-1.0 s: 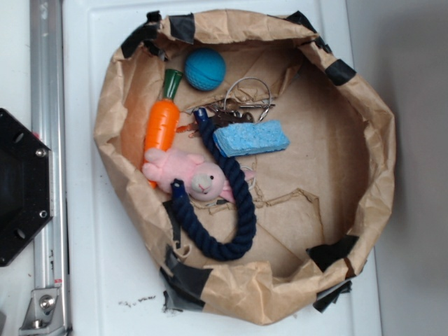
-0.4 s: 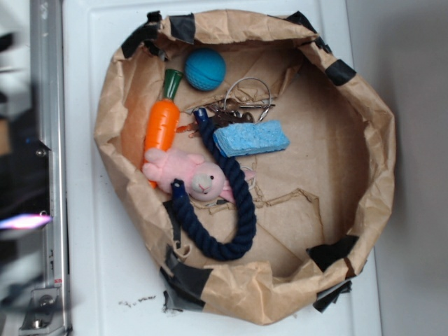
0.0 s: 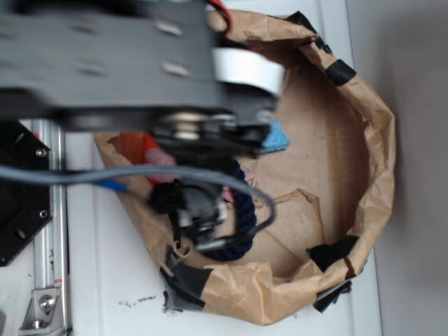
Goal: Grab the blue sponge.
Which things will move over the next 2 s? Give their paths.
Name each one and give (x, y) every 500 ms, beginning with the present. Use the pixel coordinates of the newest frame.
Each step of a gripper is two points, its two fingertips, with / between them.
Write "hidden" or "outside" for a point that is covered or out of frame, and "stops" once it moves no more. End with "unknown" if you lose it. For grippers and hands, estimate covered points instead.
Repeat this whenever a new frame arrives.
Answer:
blue sponge: (251, 138) (251, 138) (251, 138) (249, 136) (249, 119)
metal keys on a ring: hidden (238, 108) (238, 108) (235, 114) (228, 125)
black robot gripper: (178, 144)/(168, 87) (224, 148)/(212, 90) (253, 155)/(239, 100) (258, 151)/(248, 118) (261, 134)/(250, 99)

